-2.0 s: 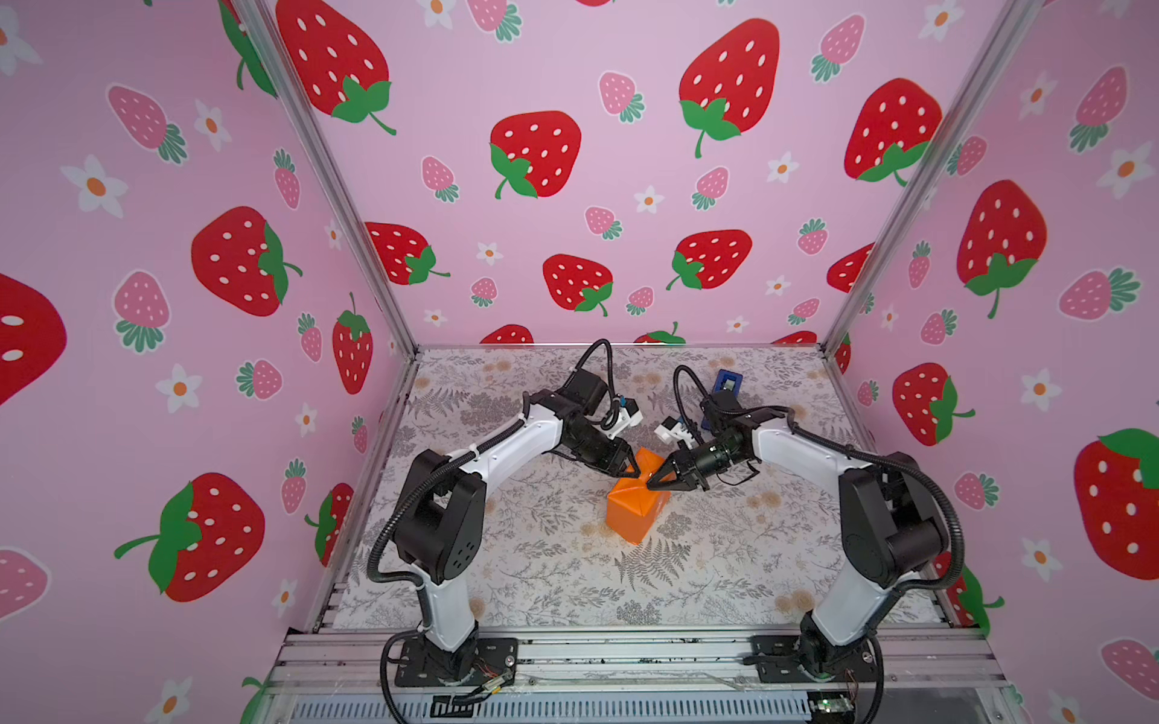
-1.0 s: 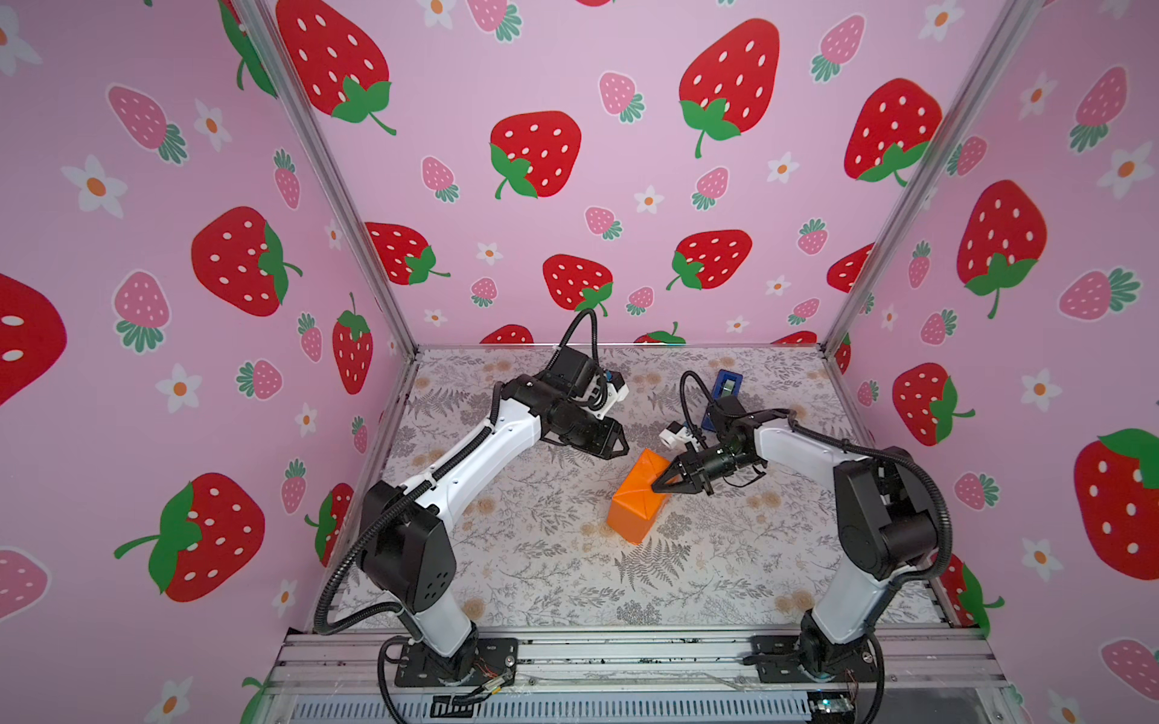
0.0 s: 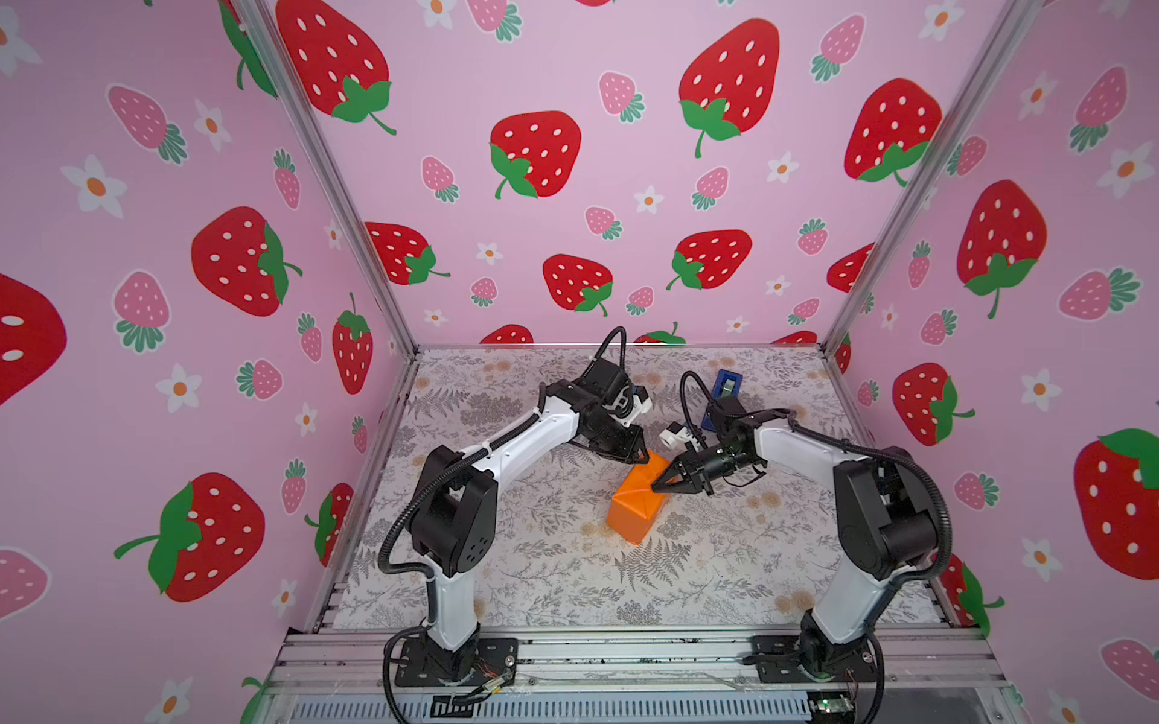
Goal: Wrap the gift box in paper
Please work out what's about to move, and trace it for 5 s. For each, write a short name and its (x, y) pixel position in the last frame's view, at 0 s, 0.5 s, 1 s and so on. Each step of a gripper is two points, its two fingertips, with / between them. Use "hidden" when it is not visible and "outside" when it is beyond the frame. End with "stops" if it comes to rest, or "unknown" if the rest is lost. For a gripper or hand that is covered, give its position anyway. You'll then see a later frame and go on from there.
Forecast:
right gripper: (652, 489)/(650, 485) (658, 487)/(656, 484) (667, 474)/(665, 470) (650, 465)/(648, 461) (645, 472)/(643, 468) (652, 483)/(650, 479) (661, 491)/(659, 487) (661, 495)/(659, 492) (661, 499)/(659, 496) stops

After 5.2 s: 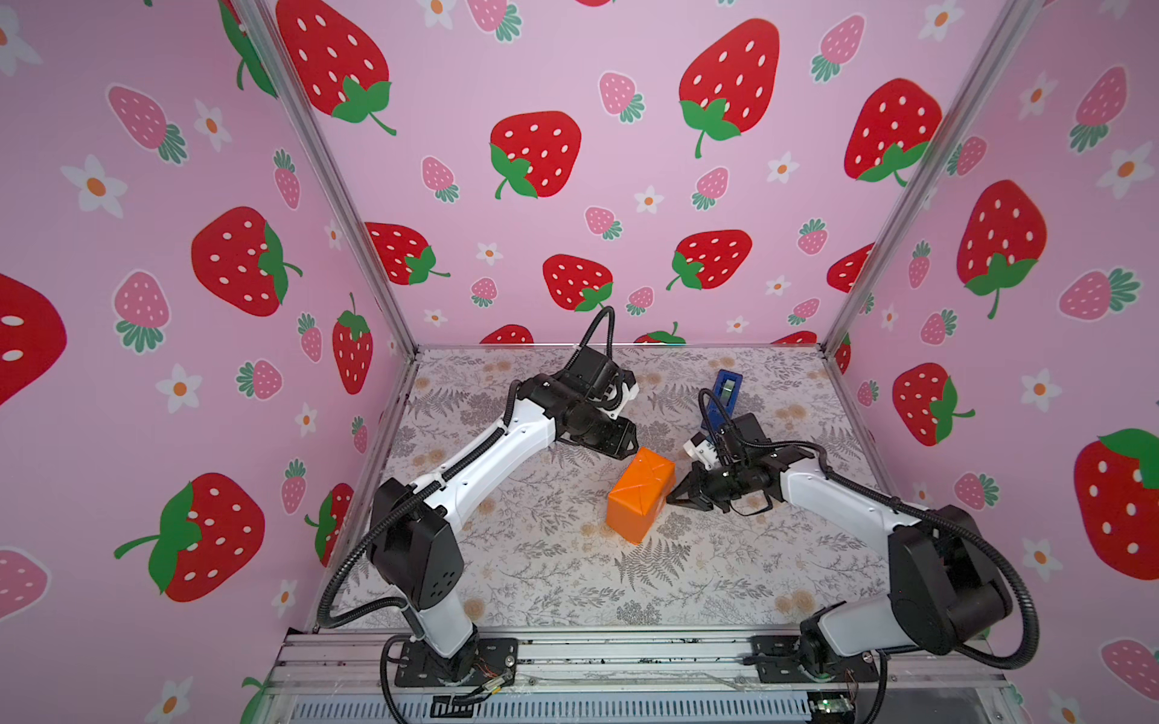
orange wrapped gift box: (639, 496) (639, 496) (639, 496) (641, 493) (624, 455) (624, 438) (625, 443) (618, 449) stops
left gripper: (628, 458)/(639, 447) (643, 494)/(663, 463) (648, 512)/(670, 481) (647, 508)/(667, 477) (631, 458)/(624, 433) (624, 434)/(608, 416) (620, 440)/(604, 423) (602, 452)/(586, 432) (573, 450)/(561, 427) (534, 459)/(530, 428) (509, 472)/(502, 442)
right gripper: (666, 501)/(665, 498) (674, 498)/(672, 492) (675, 498)/(674, 494) (680, 499)/(678, 496) (681, 468)/(678, 461) (666, 435)/(660, 426) (650, 436)/(640, 423) (648, 446)/(635, 433) (679, 432)/(662, 412) (735, 420)/(737, 391) (761, 436)/(770, 409)

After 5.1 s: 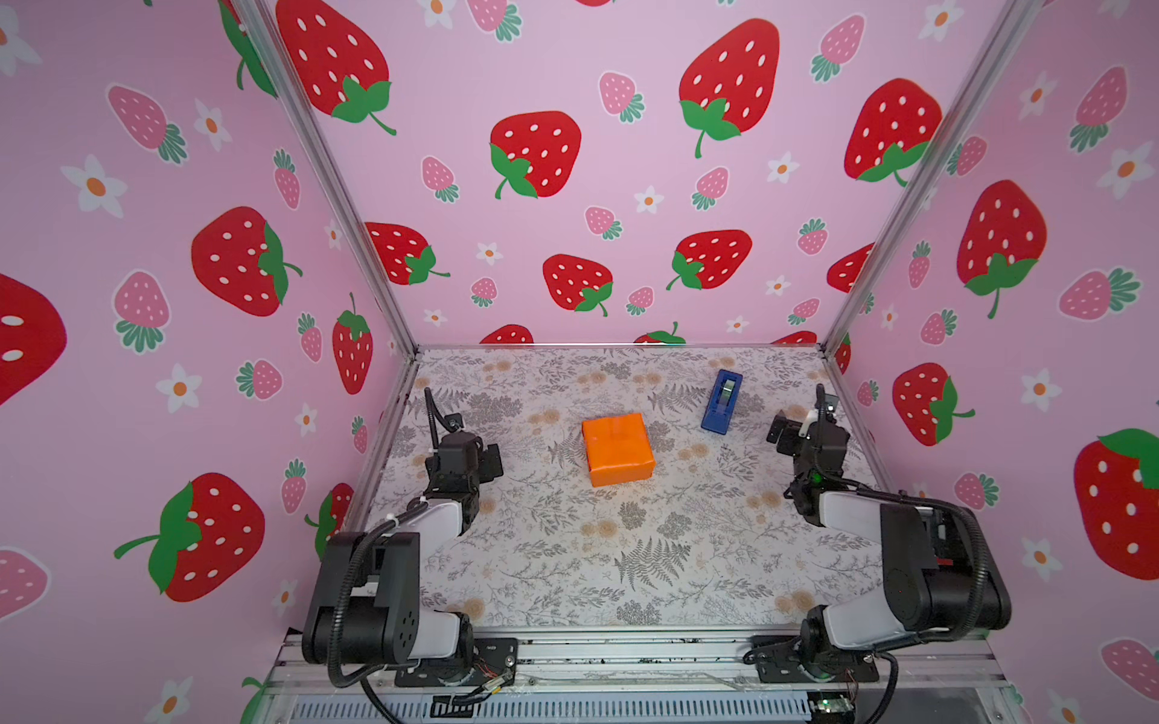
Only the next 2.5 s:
right gripper: (766, 440)/(777, 413) (771, 449)/(782, 414) (761, 478)/(771, 445) (757, 471)/(766, 436) stops

